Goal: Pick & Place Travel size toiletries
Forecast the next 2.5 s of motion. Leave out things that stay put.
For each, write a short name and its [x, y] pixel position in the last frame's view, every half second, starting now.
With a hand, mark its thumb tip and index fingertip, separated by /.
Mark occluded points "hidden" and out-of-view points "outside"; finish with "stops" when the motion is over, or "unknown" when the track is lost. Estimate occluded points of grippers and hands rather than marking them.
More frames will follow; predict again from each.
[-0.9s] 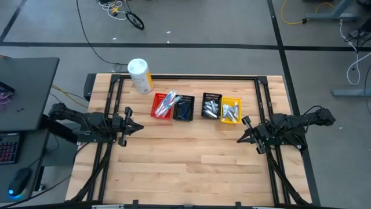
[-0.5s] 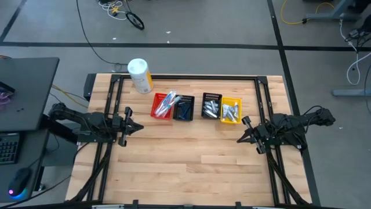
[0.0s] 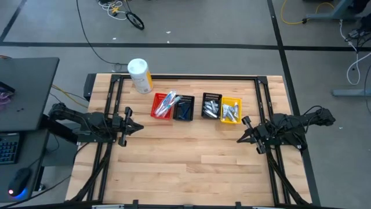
human hand: outside outside outside [10, 194]/[6, 178] [16, 191]/[11, 177] [23, 186]/[17, 175]

